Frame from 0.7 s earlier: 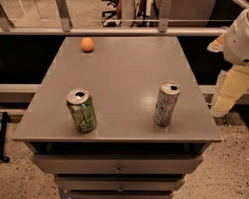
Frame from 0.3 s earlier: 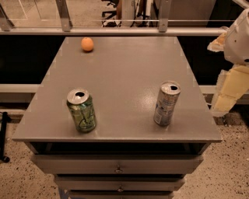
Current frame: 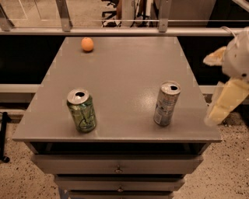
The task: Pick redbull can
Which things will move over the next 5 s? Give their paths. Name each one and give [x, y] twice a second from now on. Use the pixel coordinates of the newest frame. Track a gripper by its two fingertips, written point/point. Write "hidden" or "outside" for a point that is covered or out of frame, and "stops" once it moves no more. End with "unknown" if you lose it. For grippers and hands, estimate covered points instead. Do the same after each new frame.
silver Red Bull can: [167, 103] [167, 103] [167, 103] [167, 102] [167, 102] [167, 93] [167, 94] [146, 85] [117, 77] [88, 73] [66, 75]
robot gripper: [204, 61]/[208, 123] [194, 80]/[196, 135] [182, 89]/[182, 132] [170, 92]/[168, 122] [157, 96]/[153, 113] [155, 89]/[153, 103] [154, 90]/[153, 104] [134, 83]/[132, 95] [107, 75]/[104, 86] [79, 71]/[75, 80] [58, 72]/[53, 80]

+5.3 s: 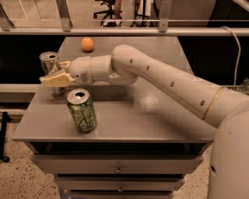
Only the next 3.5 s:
silver Red Bull can: [54, 73] [47, 72] [45, 73] [49, 74] [59, 71] [67, 70] [72, 73] [72, 73]
robot gripper: [46, 71]/[40, 80] [38, 70]/[32, 79] [38, 66]/[31, 79] [44, 61]/[36, 75] [55, 58]/[48, 71] [65, 55]/[57, 71] [72, 52]/[61, 78] [88, 47]/[75, 79]

